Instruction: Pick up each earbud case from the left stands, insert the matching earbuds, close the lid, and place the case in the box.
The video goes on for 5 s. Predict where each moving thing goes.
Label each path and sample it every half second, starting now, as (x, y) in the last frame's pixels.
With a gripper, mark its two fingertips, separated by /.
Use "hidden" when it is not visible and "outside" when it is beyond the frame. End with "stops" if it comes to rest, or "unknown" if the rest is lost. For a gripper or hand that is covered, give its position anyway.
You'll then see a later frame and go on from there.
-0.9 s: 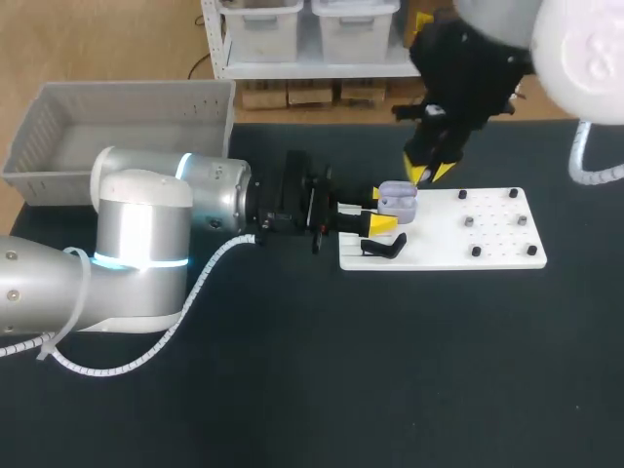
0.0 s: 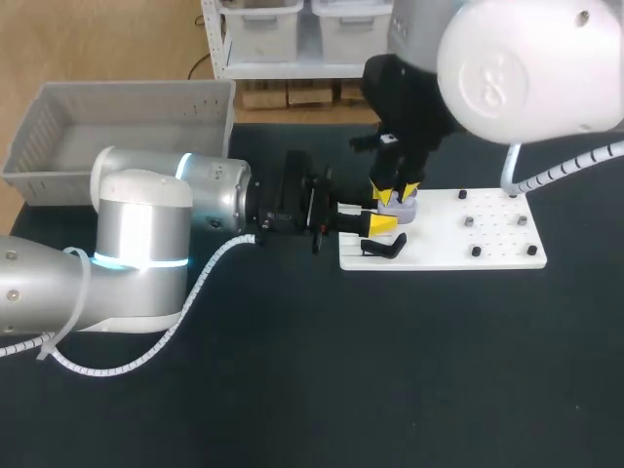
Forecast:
purple earbud case: (397, 203) (397, 203) (397, 203) (397, 203) (397, 203) (397, 203) (397, 203) (397, 203) (395, 202) (391, 201) (380, 196)
robot's left gripper: (397, 206)/(396, 220) (397, 206)/(396, 220) (397, 206)/(396, 220) (397, 206)/(396, 220) (397, 206)/(396, 220) (397, 206)/(396, 219) (397, 206)/(396, 219) (397, 206)/(396, 220) (397, 206)/(396, 220) (397, 206)/(396, 220) (385, 198)/(385, 210)
robot's right gripper: (386, 201)/(397, 199) (385, 201)/(396, 198) (385, 197)/(396, 194) (387, 197)/(398, 194) (386, 199)/(396, 196) (384, 201)/(396, 198) (370, 166)/(424, 162) (404, 142)/(468, 153) (408, 178)/(471, 187) (403, 174)/(467, 182) (442, 146)/(510, 152)

